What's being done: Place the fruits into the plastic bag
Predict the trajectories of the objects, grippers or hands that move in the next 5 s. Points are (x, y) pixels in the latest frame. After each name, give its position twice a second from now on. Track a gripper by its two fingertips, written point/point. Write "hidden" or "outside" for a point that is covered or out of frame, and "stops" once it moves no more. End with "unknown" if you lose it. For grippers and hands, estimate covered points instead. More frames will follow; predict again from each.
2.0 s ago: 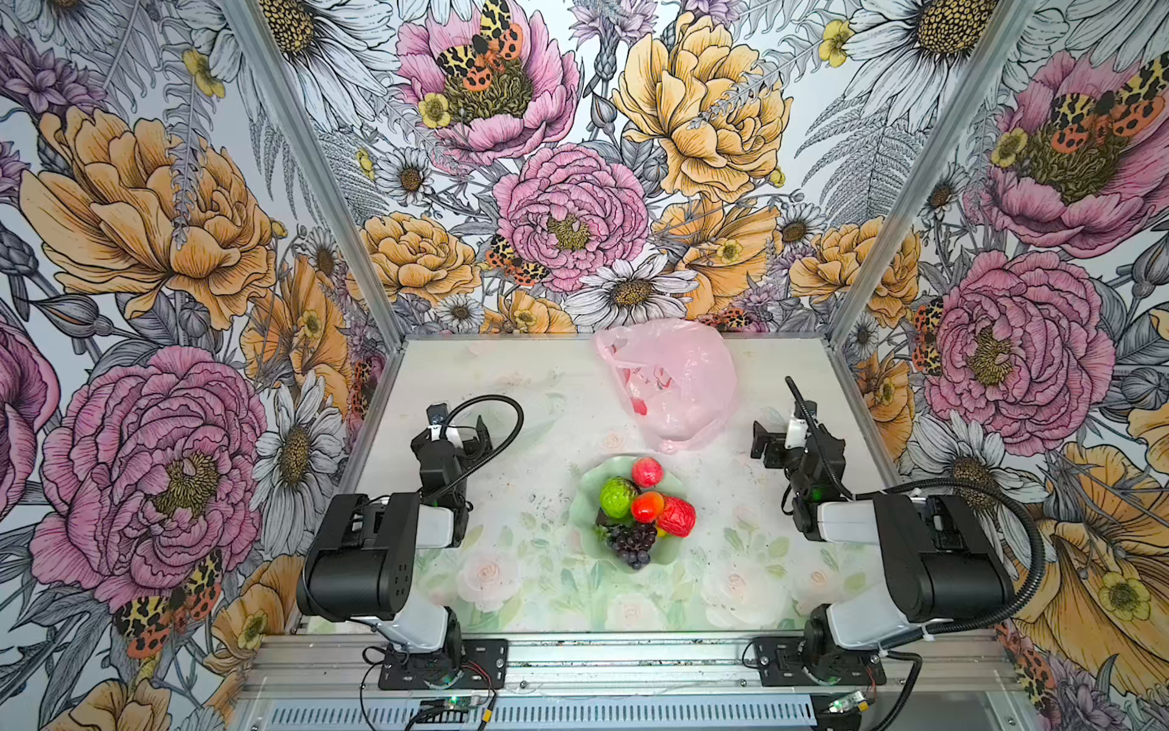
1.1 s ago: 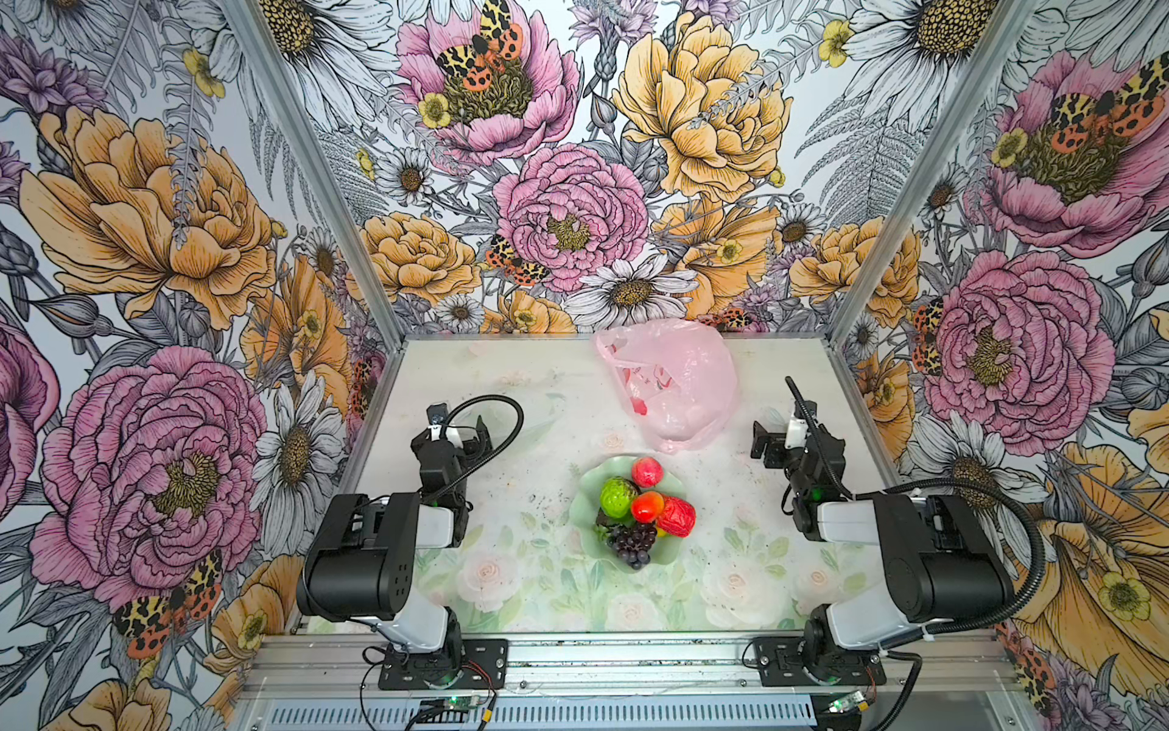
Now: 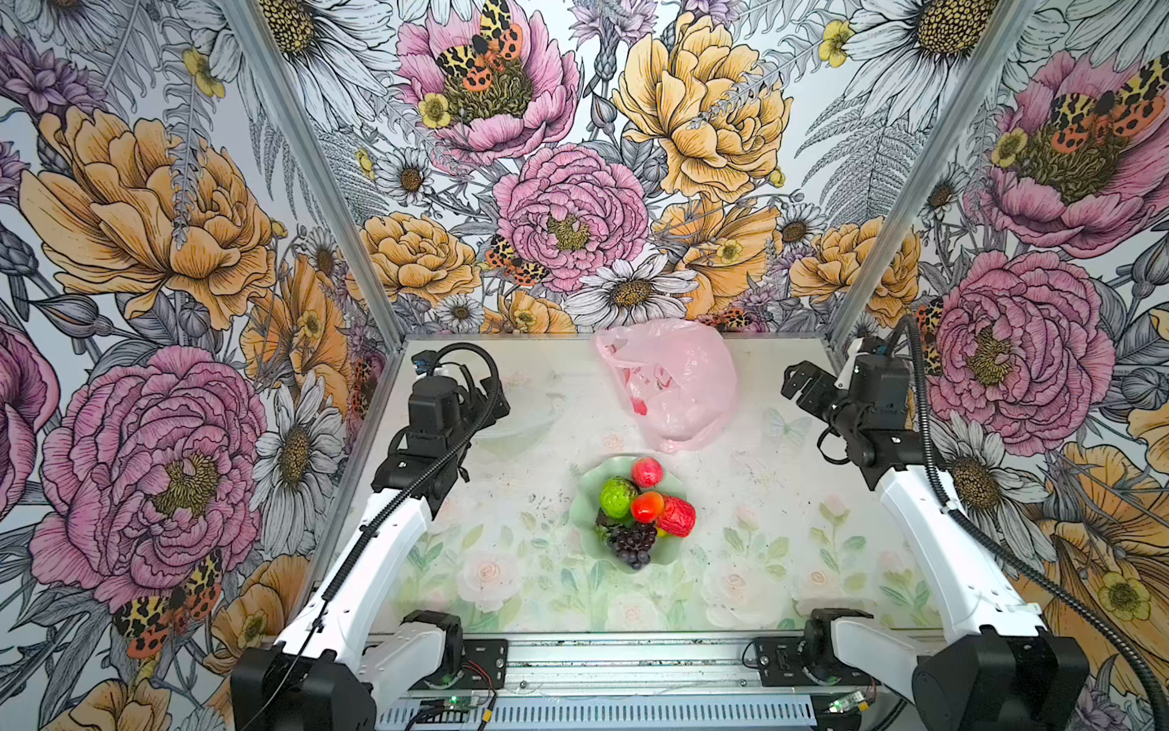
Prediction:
robot's left gripper: (452, 399)/(496, 380) (493, 427)/(535, 409) (523, 464)/(557, 446) (544, 436)/(577, 418) (546, 430)/(581, 414) (543, 428)/(578, 412) (540, 430)/(576, 414) (536, 432)/(572, 416) (535, 432)/(574, 418) (571, 399)/(611, 430) (598, 372)/(621, 416)
robot's right gripper: (787, 370)/(829, 395) (743, 412)/(775, 448) (707, 459)/(743, 491) (699, 443)/(730, 477) (673, 425)/(697, 457) (671, 426)/(689, 454) (672, 433)/(685, 454) (675, 440)/(680, 447) (680, 450)/(680, 451) (687, 450)/(688, 451) (714, 449)/(714, 450)

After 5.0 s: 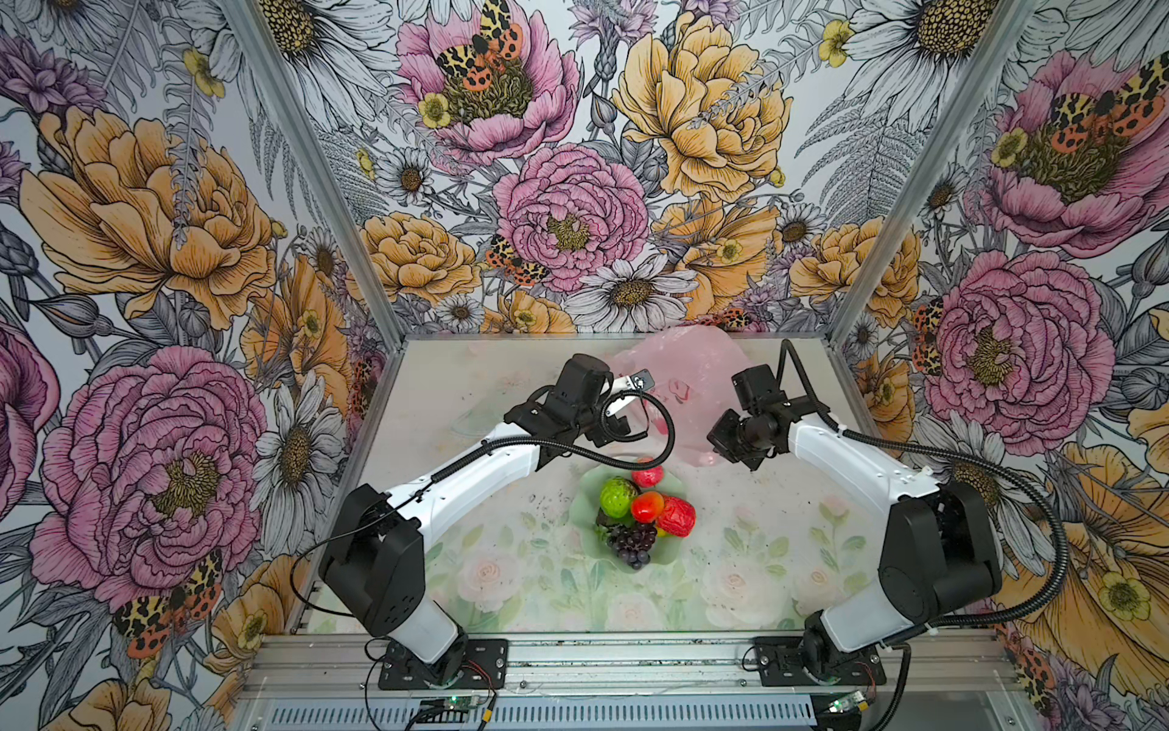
pink plastic bag: (690, 389) (701, 395) (709, 397) (711, 397) (708, 387) (710, 392) (728, 422) (712, 413) (696, 403) (656, 373) (633, 370)
robot's left gripper: (600, 372)/(623, 416) (622, 386)/(636, 430) (640, 383)/(650, 412) (640, 392)/(640, 392) (575, 332)/(579, 334) (574, 349)/(607, 381) (596, 368)/(619, 400) (601, 373)/(621, 406) (600, 382)/(611, 399) (558, 350)/(558, 350) (545, 320)/(545, 320)
robot's right gripper: (715, 450)/(716, 450) (727, 451)/(728, 452) (732, 454)/(733, 454) (740, 452)/(741, 453) (738, 414)/(739, 415) (730, 341)/(731, 341) (721, 337)/(722, 337) (729, 310)/(730, 311) (727, 305)/(727, 306) (734, 351)/(735, 352) (733, 316)/(734, 316)

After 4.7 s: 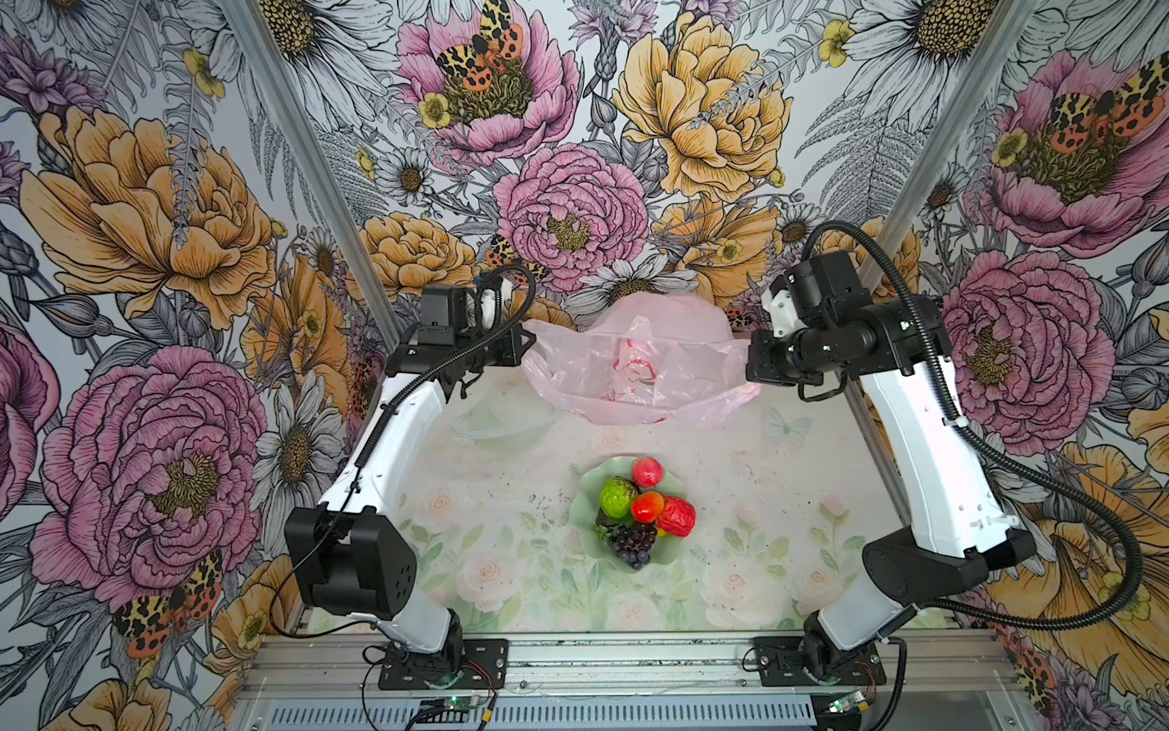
pink plastic bag: (641, 362) (628, 374) (616, 386) (603, 398) (636, 212) (632, 207) (592, 382) (580, 202) (542, 278) (535, 391) (534, 397)
robot's left gripper: (535, 338)/(536, 338) (542, 261)/(543, 261) (533, 268)/(534, 269) (529, 400)/(530, 399) (518, 247)/(519, 247) (522, 342)/(523, 342) (503, 358)/(504, 358) (475, 202)/(476, 202) (487, 420)/(488, 420) (470, 431)/(470, 431) (470, 443)/(471, 442)
robot's right gripper: (750, 368)/(751, 369) (725, 243)/(727, 243) (727, 264)/(729, 264) (679, 369)/(680, 369) (685, 212)/(686, 212) (674, 325)/(675, 325) (671, 333)/(672, 333) (742, 131)/(744, 131) (636, 382)/(637, 382) (637, 341)/(638, 341) (634, 358)/(635, 358)

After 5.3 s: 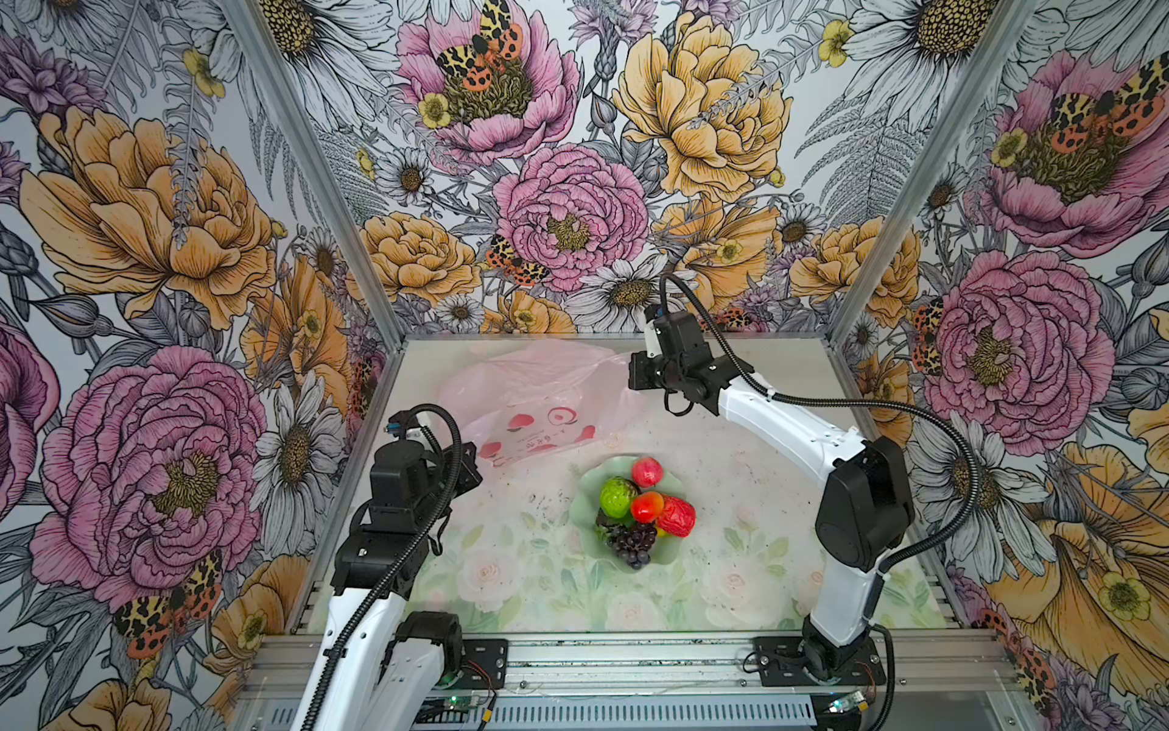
robot's left gripper: (473, 447)/(473, 446) (488, 450)/(489, 449) (504, 451)/(505, 450) stops
robot's right gripper: (630, 366)/(631, 366) (630, 368)/(633, 367) (632, 357)/(673, 360) (680, 341)/(724, 348) (678, 417)/(722, 418) (659, 475)/(704, 457) (639, 505)/(676, 470) (633, 503)/(669, 467) (632, 514)/(666, 480) stops

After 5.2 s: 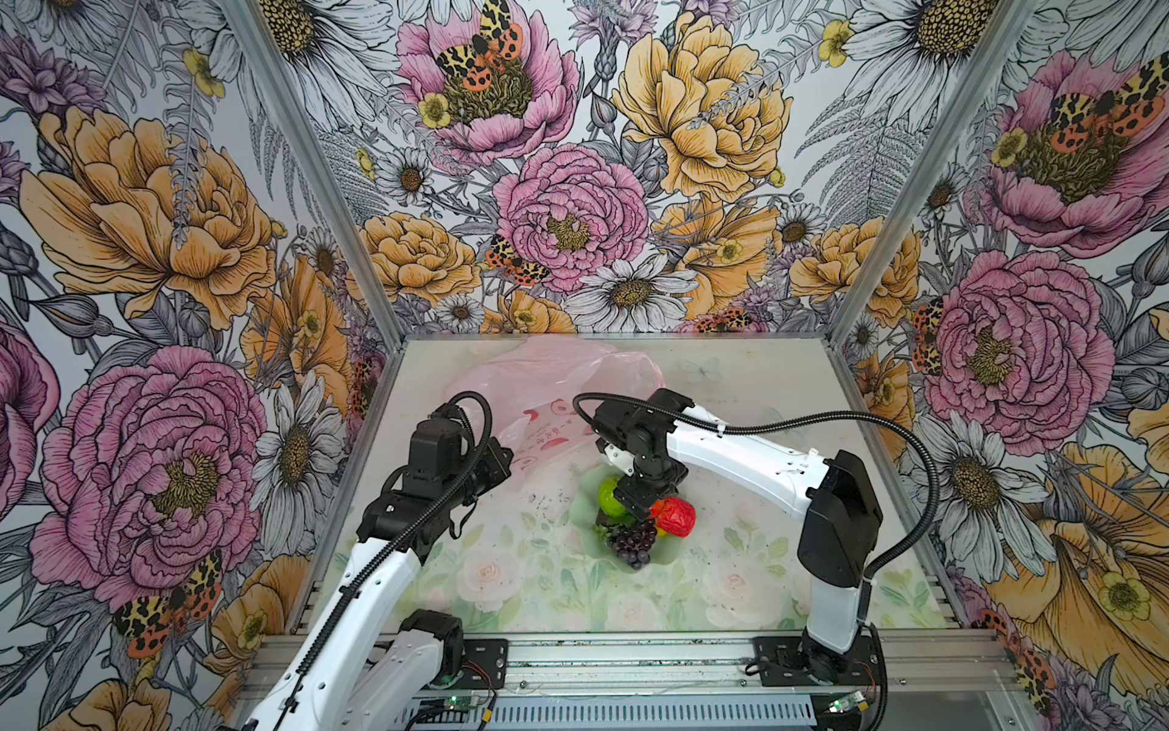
orange-red mango: (648, 506) (647, 501) (647, 489) (647, 477) (644, 458) (631, 430) (608, 403) (592, 400) (583, 409) (579, 414) (593, 410)
robot's left gripper: (511, 454)/(512, 453) (510, 454)/(511, 453) (514, 455)/(515, 455) (515, 455)/(516, 455) (517, 457)/(518, 456) (517, 457)/(518, 456) (518, 450)/(519, 450) (527, 441)/(527, 440) (531, 433)/(531, 433) (546, 434)/(546, 434) (581, 448)/(582, 448)
robot's right gripper: (637, 515)/(663, 488) (642, 513)/(662, 492) (646, 505)/(664, 487) (650, 488)/(669, 474) (642, 467)/(663, 457) (629, 441)/(649, 436) (602, 409)/(619, 412) (582, 405)/(598, 412) (577, 410)/(592, 416) (567, 418)/(583, 426) (573, 403)/(587, 417)

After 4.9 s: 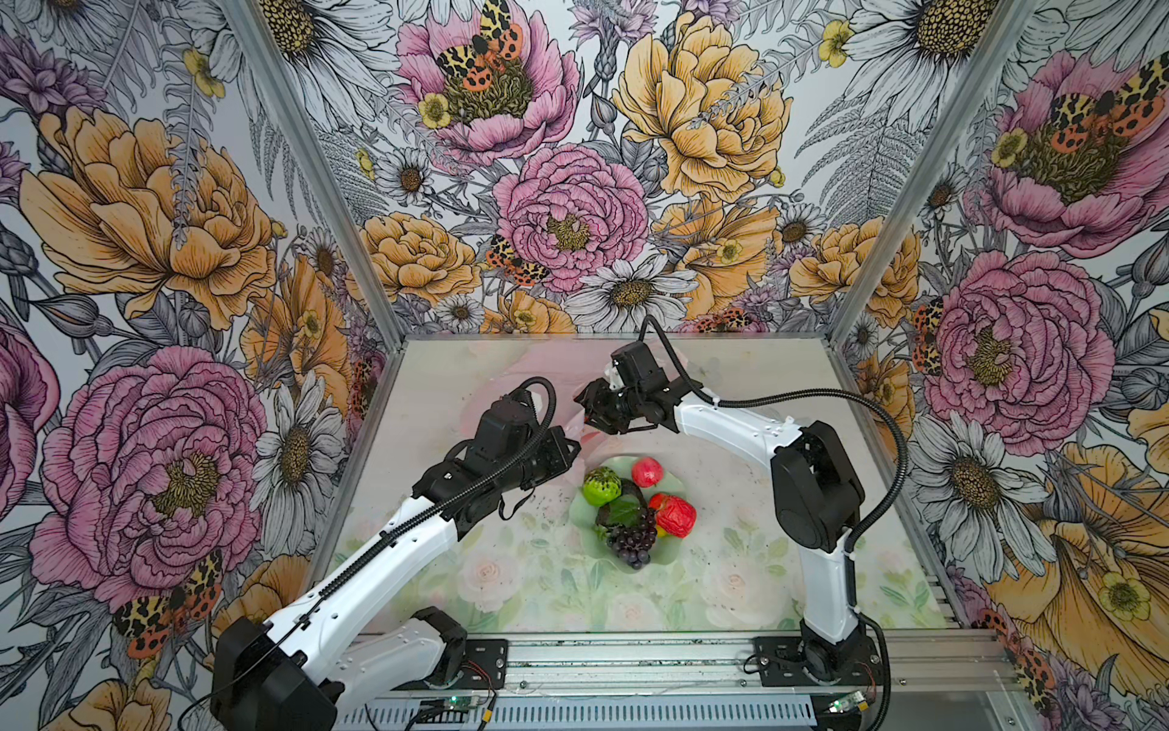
robot's right gripper: (570, 406)/(585, 419) (582, 402)/(594, 418) (581, 401)/(596, 422) (571, 384)/(587, 405) (587, 380)/(607, 398) (629, 411)/(657, 423) (654, 438)/(696, 439) (634, 463)/(675, 454) (631, 476)/(669, 463) (630, 478)/(663, 467) (632, 478)/(658, 469)

